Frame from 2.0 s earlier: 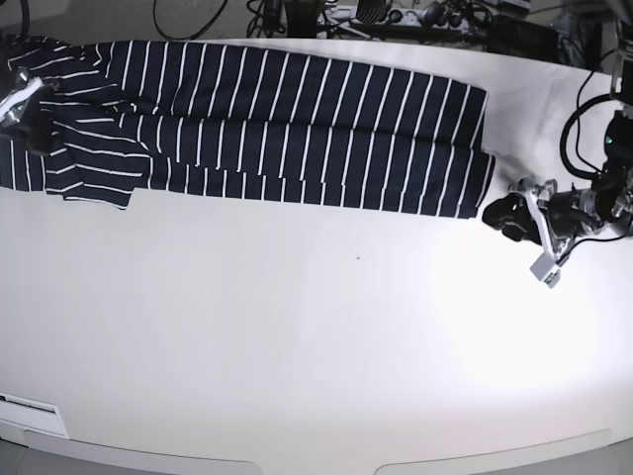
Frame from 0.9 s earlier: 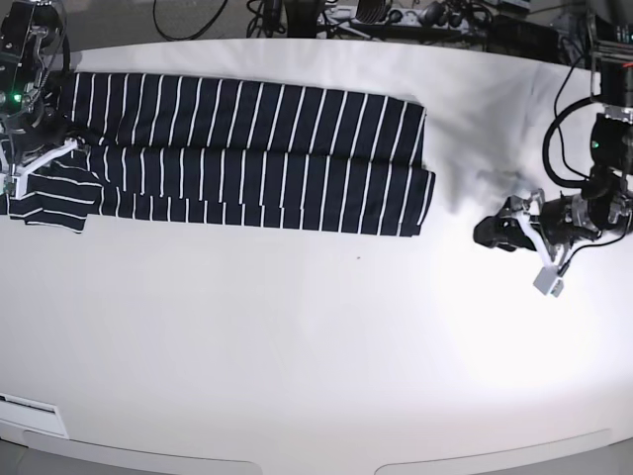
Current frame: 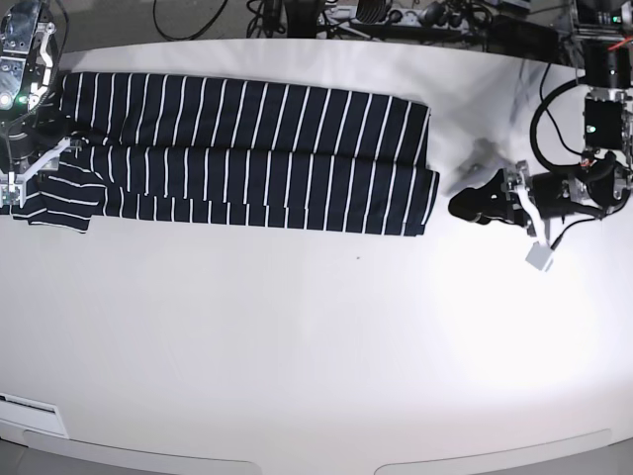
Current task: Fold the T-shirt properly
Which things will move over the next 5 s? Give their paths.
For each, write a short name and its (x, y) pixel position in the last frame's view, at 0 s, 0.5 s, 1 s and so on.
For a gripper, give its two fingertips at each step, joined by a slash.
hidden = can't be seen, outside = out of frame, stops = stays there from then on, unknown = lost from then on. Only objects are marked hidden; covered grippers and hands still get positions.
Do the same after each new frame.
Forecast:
navy white-striped T-shirt: (191, 153) (191, 153) (191, 153) (191, 153) (191, 153) (191, 153) (191, 153) (220, 164) (259, 169) (253, 170) (233, 171)
robot's left gripper: (463, 223)/(450, 216) (420, 206)/(408, 205) (388, 196)/(378, 195) (418, 209)/(403, 208) (456, 225)/(437, 231) (401, 206)/(380, 208) (380, 193)/(365, 194) (418, 218)/(415, 219) (464, 227)/(461, 228) (448, 226)/(446, 225) (410, 223)/(409, 222)
robot's right gripper: (47, 185)/(17, 183) (47, 184)/(17, 182) (41, 184)/(12, 182) (41, 184)/(12, 183) (41, 182)/(12, 180) (42, 179)/(13, 178) (43, 178)/(13, 177) (37, 198)/(6, 196) (55, 215)/(53, 215) (70, 189)/(69, 189) (76, 184)/(75, 184)

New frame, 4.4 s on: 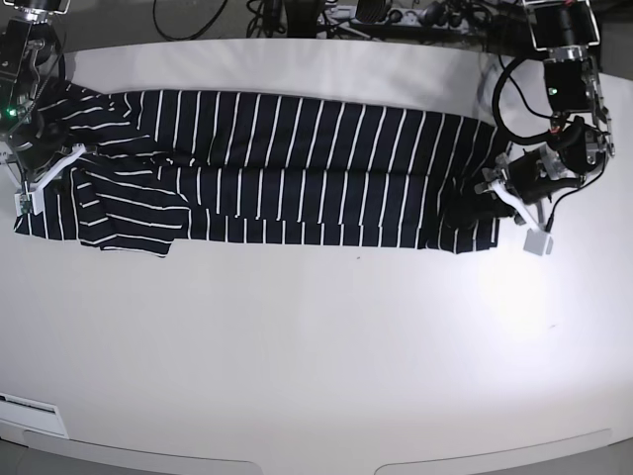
navy white-striped T-shirt: (257, 170) (237, 171) (218, 172) (206, 171) (201, 169) (201, 168) (203, 169) (215, 174) (228, 178) (235, 179) (237, 179)
robot's left gripper: (451, 226)/(448, 226) (422, 221)/(421, 221) (359, 234)/(358, 233) (297, 231)/(296, 230) (266, 221)/(255, 204) (265, 225)/(265, 224) (301, 202)/(301, 202) (332, 201)/(331, 201) (338, 201)/(337, 201) (346, 202)/(345, 202) (345, 202)/(344, 202)
robot's right gripper: (68, 196)/(67, 196) (75, 185)/(73, 185) (79, 183)/(78, 183) (79, 183)/(78, 183) (93, 181)/(91, 182) (94, 181)/(92, 181) (99, 183)/(91, 183) (68, 231)/(43, 232) (67, 193)/(48, 189) (70, 182)/(55, 178) (114, 178)/(103, 177)

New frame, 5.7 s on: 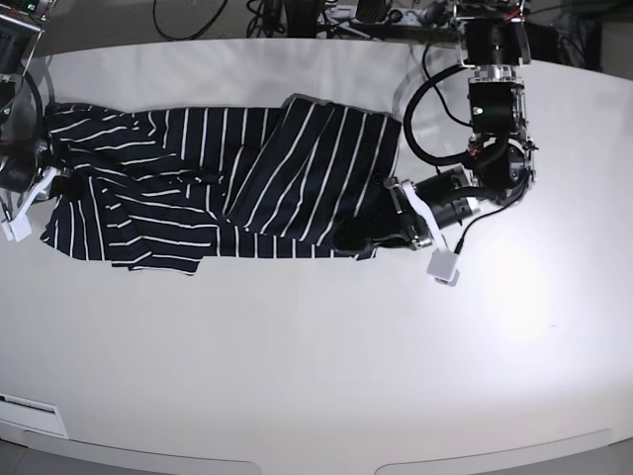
navy white-striped T-shirt: (218, 182) (209, 195) (201, 208) (216, 201) (237, 193) (251, 182) (250, 175) (249, 176) (253, 182) (300, 210) (303, 218)
robot's left gripper: (337, 248)/(337, 247) (394, 236)/(393, 236) (391, 208)/(391, 208) (345, 188)/(344, 188) (346, 189)/(346, 189) (349, 195)/(348, 195) (363, 236)/(363, 236) (243, 153)/(242, 153) (290, 177)/(290, 177) (339, 256)/(339, 256) (322, 320)/(322, 320)
robot's right gripper: (85, 200)/(82, 200) (28, 249)/(24, 249) (126, 260)/(122, 261) (183, 222)/(180, 226) (254, 202)/(252, 206) (338, 137)/(330, 175) (258, 280)/(257, 281) (266, 294)/(265, 295) (236, 265)/(235, 266) (190, 205)/(189, 206) (180, 219)/(179, 220)

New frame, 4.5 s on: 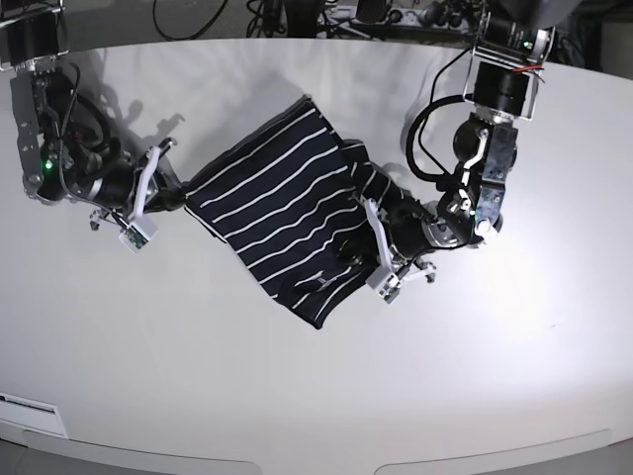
navy white-striped T-shirt: (300, 210) (303, 218) (306, 223) stops
robot's left gripper: (339, 256)/(339, 256) (322, 320)/(322, 320) (452, 257)/(451, 257) (402, 277)/(401, 277) (356, 309)/(355, 309) (328, 319)/(328, 318) (361, 258)/(360, 258) (362, 120)/(362, 119) outside outside outside
robot's right gripper: (190, 205)/(189, 206) (180, 219)/(179, 220) (176, 249)/(174, 249) (199, 221)/(198, 222) (222, 172)/(221, 173) (202, 237)/(201, 238) (131, 195)/(130, 196) (75, 126)/(74, 126) (85, 37)/(84, 37) outside (166, 1)/(165, 1)

